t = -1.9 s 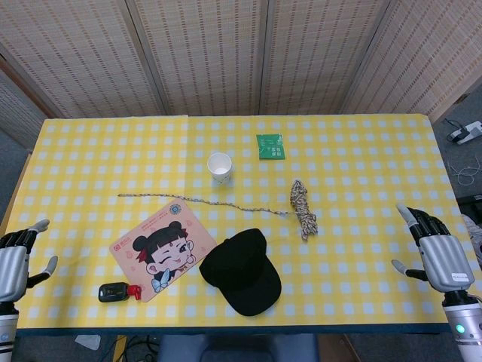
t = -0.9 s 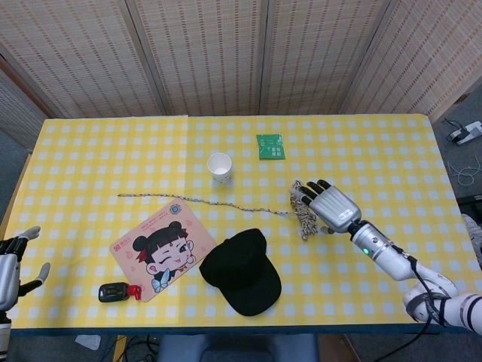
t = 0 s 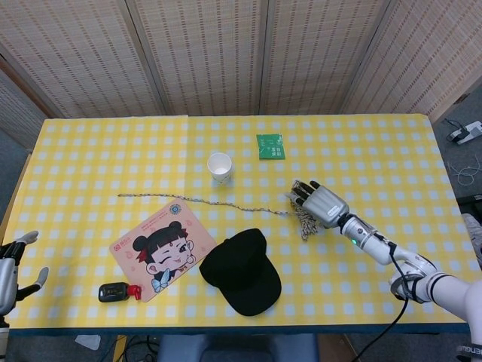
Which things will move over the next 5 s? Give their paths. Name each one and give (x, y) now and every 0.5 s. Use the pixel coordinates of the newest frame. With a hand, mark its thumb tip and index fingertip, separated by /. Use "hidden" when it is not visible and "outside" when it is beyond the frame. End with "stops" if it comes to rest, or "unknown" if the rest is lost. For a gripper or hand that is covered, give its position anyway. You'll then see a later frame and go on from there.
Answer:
speckled rope bundle: (282, 209) (278, 206) (277, 205) (280, 205) (281, 205) (286, 207) (287, 207) (288, 207) (293, 203) (297, 200) (294, 199)
left hand: (47, 268)/(37, 232) (45, 270)/(36, 234) (44, 271)/(35, 236) (47, 271)/(37, 235) (45, 272)/(36, 237) (48, 272)/(39, 237) (47, 273)/(38, 238) (49, 269)/(41, 235) (73, 237)/(72, 206) (109, 212)/(111, 188) (136, 201)/(139, 181)
right hand: (313, 222)/(286, 195) (301, 220)/(275, 193) (300, 220)/(276, 192) (310, 222)/(292, 198) (308, 218)/(293, 198) (318, 218)/(306, 199) (314, 217)/(303, 200) (315, 217)/(306, 203) (317, 211)/(311, 197) (317, 208)/(314, 193) (312, 207)/(309, 191)

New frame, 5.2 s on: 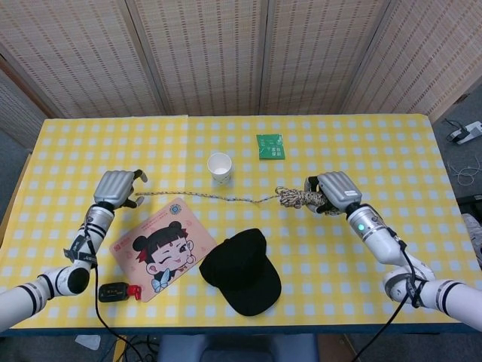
speckled rope bundle: (292, 199) (292, 197) (293, 196) (293, 196) (296, 196) (297, 195) (297, 195) (297, 193) (294, 192) (281, 193) (254, 190)
left hand: (142, 198)/(145, 180) (150, 195)/(152, 182) (155, 194)/(155, 186) (158, 193)/(158, 189) (163, 193)/(163, 189) (164, 193)/(164, 189) (163, 193)/(163, 189) (158, 192)/(158, 188) (149, 184)/(148, 181) (133, 178)/(131, 174) (118, 172)/(116, 168)
right hand: (309, 207)/(307, 191) (307, 204)/(306, 188) (308, 202)/(307, 187) (309, 202)/(308, 188) (312, 202)/(311, 188) (314, 202)/(313, 188) (314, 202)/(313, 187) (313, 200)/(313, 185) (311, 200)/(310, 185) (297, 201)/(298, 186) (268, 198)/(268, 181)

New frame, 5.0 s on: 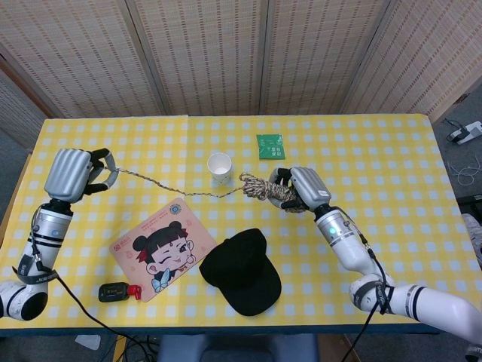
speckled rope bundle: (256, 191) (229, 184) (215, 184) (204, 190) (193, 198) (198, 201) (212, 197) (227, 184) (236, 170) (236, 163) (224, 165)
left hand: (117, 172)/(114, 168) (132, 170)/(130, 166) (171, 169)/(169, 165) (207, 166)/(205, 161) (212, 150)/(210, 146) (191, 137)/(188, 134) (157, 134)/(154, 131) (131, 146)/(128, 142) (116, 153)/(113, 150) (127, 159)/(124, 155) (158, 169)/(156, 165)
right hand: (270, 198)/(270, 182) (239, 193)/(241, 175) (220, 192)/(220, 173) (204, 197)/(203, 179) (195, 209)/(192, 191) (201, 215)/(198, 195) (218, 213)/(214, 189) (243, 202)/(234, 172) (248, 187)/(248, 158) (245, 176)/(248, 151) (230, 175)/(234, 151)

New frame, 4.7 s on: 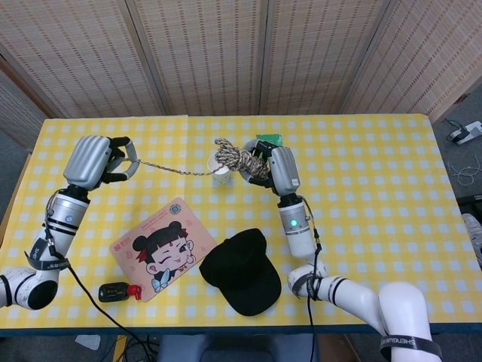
speckled rope bundle: (232, 162) (218, 167) (208, 178) (198, 188) (191, 195) (188, 203) (192, 202) (199, 192) (207, 181) (216, 175) (241, 175)
left hand: (137, 163)/(135, 159) (176, 174)/(174, 170) (195, 170)/(193, 165) (212, 164)/(210, 159) (217, 148)/(213, 144) (205, 135)/(201, 131) (181, 129)/(177, 125) (160, 136)/(156, 133) (154, 154)/(151, 151) (148, 173)/(146, 169) (124, 178)/(122, 173)
right hand: (242, 173)/(246, 149) (221, 176)/(224, 153) (209, 186)/(211, 166) (198, 196)/(197, 178) (192, 207)/(187, 187) (191, 216)/(185, 195) (195, 217)/(189, 194) (203, 208)/(200, 181) (210, 196)/(209, 167) (219, 187)/(219, 159) (242, 186)/(243, 159)

